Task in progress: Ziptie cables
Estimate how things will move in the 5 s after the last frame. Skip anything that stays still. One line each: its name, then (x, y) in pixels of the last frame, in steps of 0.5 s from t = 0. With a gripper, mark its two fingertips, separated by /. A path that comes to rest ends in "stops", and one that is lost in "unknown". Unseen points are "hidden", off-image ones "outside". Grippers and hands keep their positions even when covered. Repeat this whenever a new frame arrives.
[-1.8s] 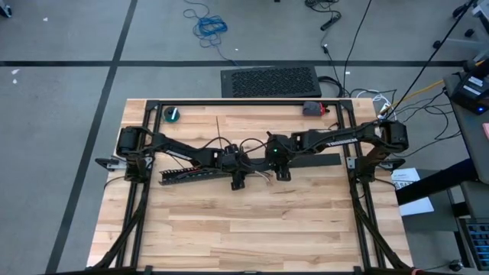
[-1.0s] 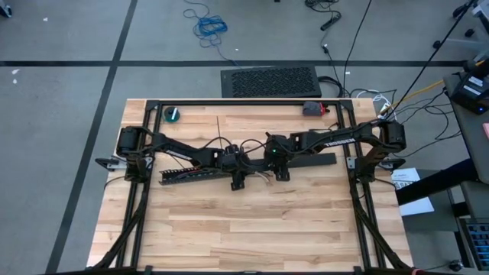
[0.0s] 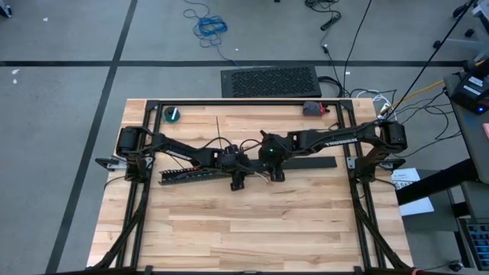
robot's left gripper: (244, 164)/(246, 175) (244, 164)/(246, 175) (244, 165)/(245, 175) (244, 165)/(245, 176) (244, 165)/(245, 176) (245, 165)/(246, 176) (244, 172)/(243, 183) (245, 172)/(243, 184) (244, 167)/(243, 181) (236, 165)/(236, 179) (238, 169)/(238, 183)
robot's right gripper: (264, 170)/(263, 159) (263, 158)/(263, 158) (259, 164)/(259, 164) (251, 165)/(251, 165) (245, 168)/(245, 168) (247, 167)/(247, 167) (248, 172)/(248, 172) stops

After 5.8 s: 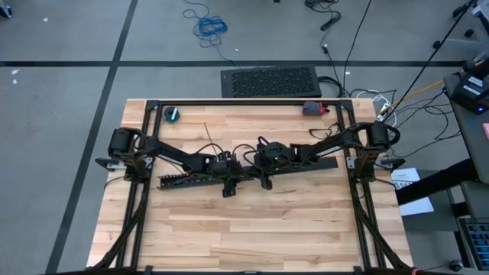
robot's right gripper: (249, 174)/(249, 174) (238, 175)/(238, 175) (239, 175)/(239, 175) (239, 174)/(239, 174) (239, 172)/(239, 172) (240, 169)/(240, 169) (260, 161)/(260, 161) (277, 166)/(277, 166) (286, 158)/(286, 158) (277, 164)/(277, 164) (270, 163)/(270, 163)

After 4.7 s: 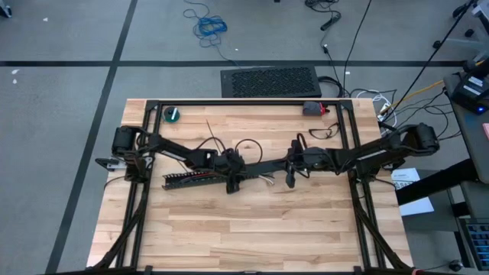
black zip tie: (217, 146) (218, 144) (219, 143) (219, 141) (220, 138) (220, 139) (226, 140) (231, 138) (231, 138) (231, 138) (231, 150)
robot's left gripper: (242, 168)/(244, 178) (242, 165)/(244, 175) (242, 165)/(244, 174) (244, 164)/(244, 174) (247, 160)/(248, 170) (247, 161)/(248, 171) (249, 162)/(250, 172) (249, 162)/(251, 172) (249, 160)/(251, 171) (250, 157)/(252, 171) (237, 159)/(239, 172)
robot's right gripper: (272, 163)/(272, 163) (270, 163)/(270, 163) (270, 158)/(270, 158) (269, 163)/(269, 163) (264, 163)/(264, 163) (264, 159)/(264, 159) (262, 160)/(262, 160) (257, 164)/(257, 164) stops

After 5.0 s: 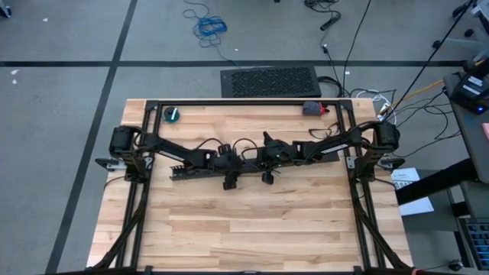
black zip tie: (231, 150) (230, 141) stops
robot's right gripper: (255, 167)/(255, 167) (252, 169)/(252, 169) (249, 168)/(249, 168) (253, 162)/(253, 162) (249, 164)/(249, 164) (250, 165)/(250, 165) (250, 165)/(250, 165) (248, 164)/(248, 164) (255, 156)/(255, 156) (252, 160)/(252, 160) (252, 161)/(252, 161)

